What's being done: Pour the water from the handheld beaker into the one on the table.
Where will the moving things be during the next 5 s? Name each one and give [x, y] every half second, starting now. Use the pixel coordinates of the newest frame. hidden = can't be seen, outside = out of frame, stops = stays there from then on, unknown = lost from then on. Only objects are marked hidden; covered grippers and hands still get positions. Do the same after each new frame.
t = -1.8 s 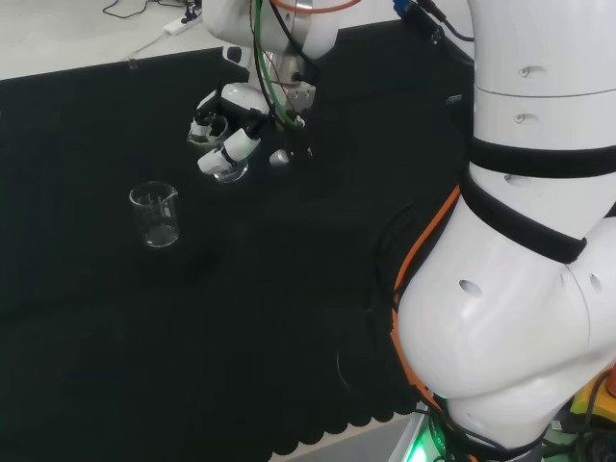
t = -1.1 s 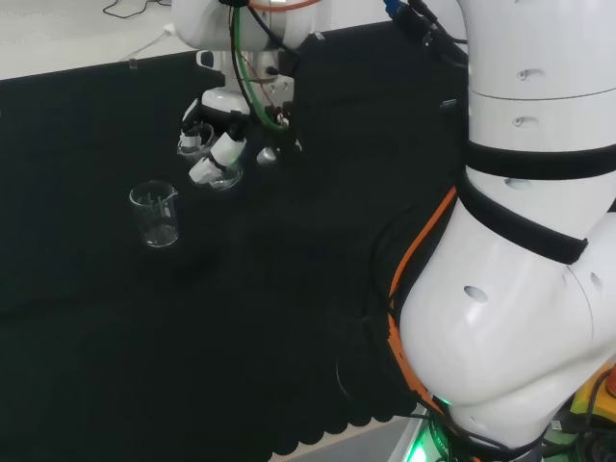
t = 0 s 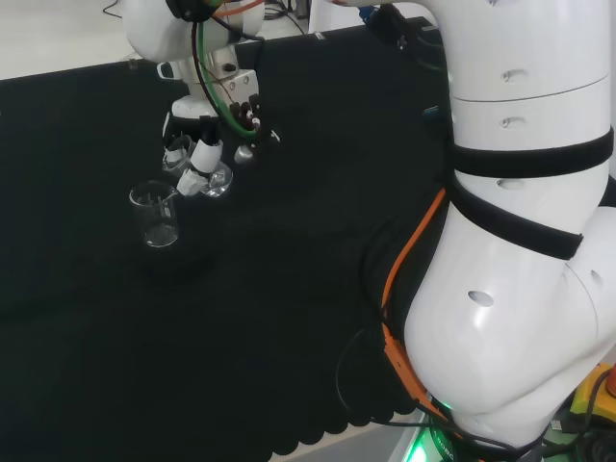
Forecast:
clear glass beaker: [196, 167] [196, 168] [196, 171] [196, 172] [194, 173] [192, 173] [189, 172] [184, 172] stops
robot's hand: [184, 176] [185, 179] [185, 180] [185, 183] [185, 183] [183, 183] [181, 181] [176, 181] stops

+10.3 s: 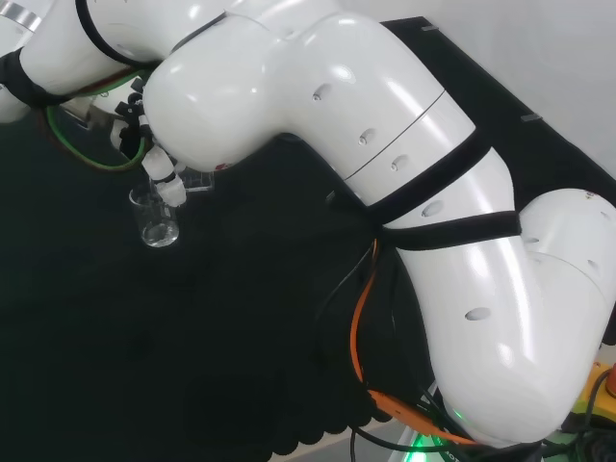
clear glass beaker: [180, 175] [177, 173] [177, 171] [180, 171] [180, 169] [176, 168] [172, 167] [170, 170] [173, 177] [163, 167] [160, 165]
robot's hand: [176, 185] [175, 185] [173, 182] [177, 180] [176, 178] [174, 176] [166, 175] [165, 176] [172, 183] [155, 167] [172, 184]

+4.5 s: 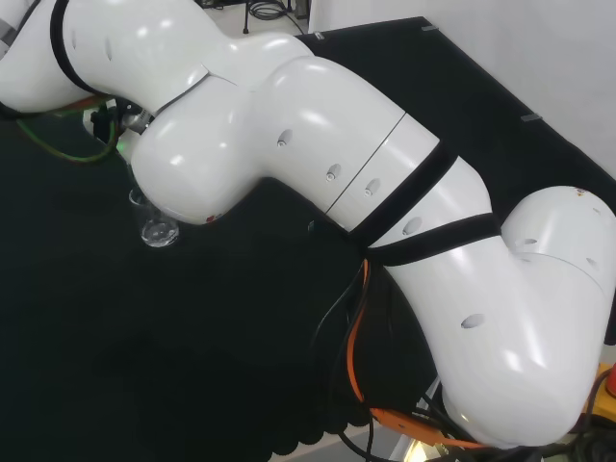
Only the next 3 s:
clear glass beaker: [163, 167] [160, 165] [157, 163] [164, 164] [173, 156] [172, 148] [171, 142]
robot's hand: [155, 167] [172, 184] [147, 162] [156, 168] [167, 167] [163, 160] [160, 151]

